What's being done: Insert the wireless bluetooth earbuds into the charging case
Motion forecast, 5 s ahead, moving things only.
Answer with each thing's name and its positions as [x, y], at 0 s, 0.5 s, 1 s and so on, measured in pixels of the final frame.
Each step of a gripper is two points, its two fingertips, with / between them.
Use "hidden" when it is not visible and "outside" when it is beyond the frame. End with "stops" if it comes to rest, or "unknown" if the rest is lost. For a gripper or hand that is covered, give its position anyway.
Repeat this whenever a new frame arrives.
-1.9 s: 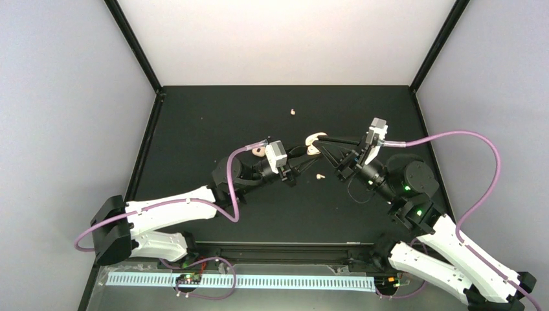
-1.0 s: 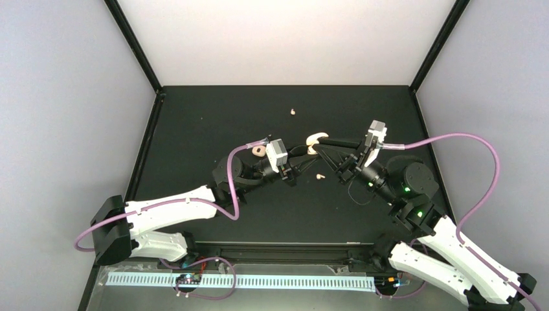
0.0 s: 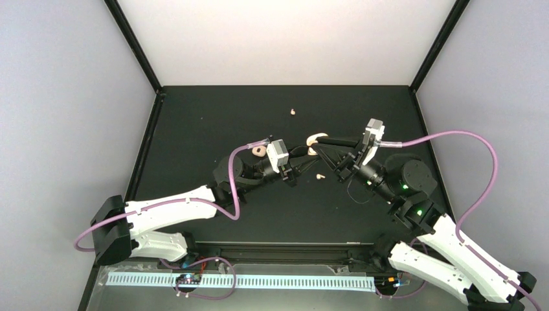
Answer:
white charging case: [316, 143] [317, 143] [311, 148] [264, 163] [259, 169] [255, 174] stops
left gripper: [311, 145]/[317, 155] [312, 146]/[318, 156] [308, 149]/[315, 159] [262, 165]/[269, 174] [256, 170]/[264, 179] [252, 176]/[259, 184] stops
right gripper: [316, 139]/[312, 145] [318, 140]/[312, 149] [344, 132]/[332, 147] [338, 160]/[324, 167] [329, 160]/[318, 168] [320, 159]/[311, 168] [315, 162]/[308, 173] [314, 167]/[307, 177] [313, 171]/[309, 180] [312, 173]/[312, 181] [312, 174]/[316, 182]

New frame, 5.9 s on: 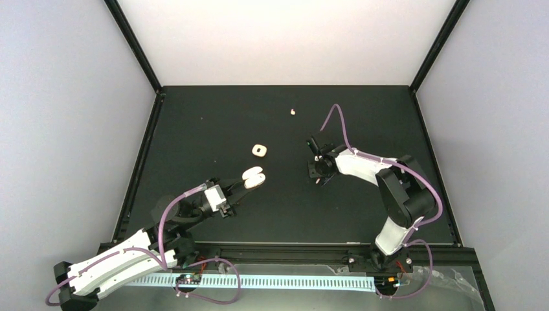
white charging case: [253, 177] [253, 177] [253, 177] [252, 176] [260, 164] [282, 151] [285, 147] [268, 145] [253, 147] [245, 154] [242, 160]
white earbud: [318, 180] [318, 180] [318, 180] hidden [319, 116] [273, 93] [203, 94] [161, 101] stops
left gripper: [250, 179]/[256, 186] [250, 179]/[256, 186] [250, 179]/[256, 186] [249, 177]/[256, 186] [257, 165]/[264, 173] [278, 152]/[285, 162] [281, 148]/[288, 157] [265, 147]/[272, 156] [250, 148]/[258, 158] [241, 155]/[250, 163] [238, 161]/[247, 169]
right gripper: [311, 176]/[322, 183] [311, 176]/[321, 183] [312, 175]/[320, 180] [316, 144]/[319, 149] [329, 123]/[327, 127] [328, 129]/[327, 132] [329, 133]/[328, 137] [335, 132]/[327, 144] [328, 125]/[317, 140] [309, 113]/[303, 122] [290, 101]/[289, 110]

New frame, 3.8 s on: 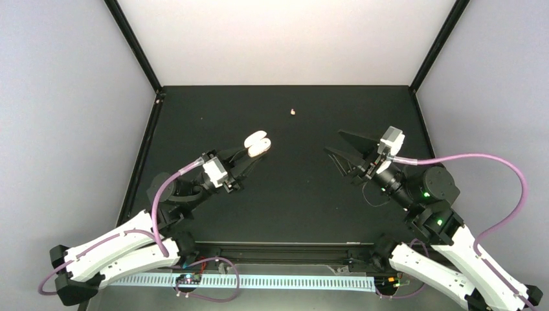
white charging case: [257, 143] [249, 150] [241, 157] [243, 162] [248, 165] stops
left gripper: [255, 145]/[262, 155] [246, 152]/[254, 161] [238, 158]/[246, 167] [240, 164]/[248, 172] [245, 167]/[252, 174] stops
right gripper: [338, 131]/[324, 149] [318, 119]/[310, 130] [299, 107]/[296, 113] [286, 95]/[286, 107] [289, 91]/[288, 102] [287, 99]/[290, 110] [287, 104]/[293, 115] [287, 106]/[292, 116] [289, 107]/[292, 116] stops

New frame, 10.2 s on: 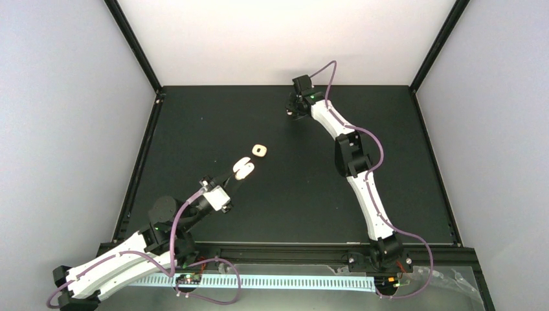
white earbud: [289, 113] [289, 113] [289, 113] [289, 113] [289, 113] [289, 113] [291, 118] [291, 129] [292, 134] [292, 138] [292, 141]
right gripper: [287, 108]/[290, 115] [287, 109]/[290, 115] [287, 110]/[289, 115] [287, 96]/[286, 102] [285, 96]/[288, 103] [280, 101]/[287, 110] [280, 105]/[287, 115] [284, 118]/[293, 127] [283, 124]/[293, 131] [281, 127]/[291, 133] [279, 131]/[290, 136]

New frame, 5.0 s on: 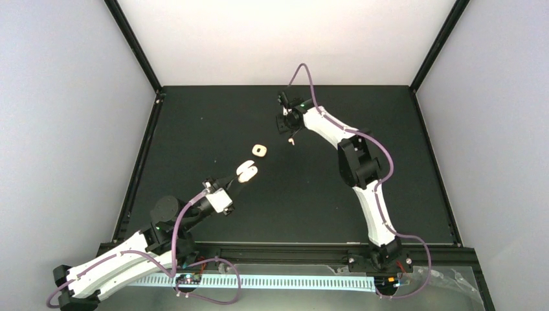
white charging case: [247, 171] [247, 171] [246, 172] [246, 172] [245, 172] [244, 172] [244, 172] [248, 171] [254, 170] [270, 161] [290, 152]
white earbud: [292, 141] [292, 141] [292, 141] [292, 141] [292, 141] [292, 142] [292, 142] hidden hidden hidden [315, 137]
left gripper: [243, 173]/[250, 180] [242, 173]/[250, 181] [242, 173]/[250, 181] [242, 174]/[250, 181] [241, 174]/[248, 181] [240, 174]/[248, 181] [240, 174]/[248, 181] [244, 173]/[252, 180] [250, 171]/[257, 179] [267, 163]/[273, 171] [286, 153]/[292, 162]
right gripper: [279, 131]/[290, 136] [280, 133]/[291, 137] [281, 134]/[292, 139] [282, 136]/[293, 141] [282, 137]/[293, 141] [282, 138]/[293, 142] [283, 139]/[293, 142] [292, 130]/[297, 134] [302, 116]/[303, 121] [309, 122]/[307, 127] [315, 132]/[311, 138]

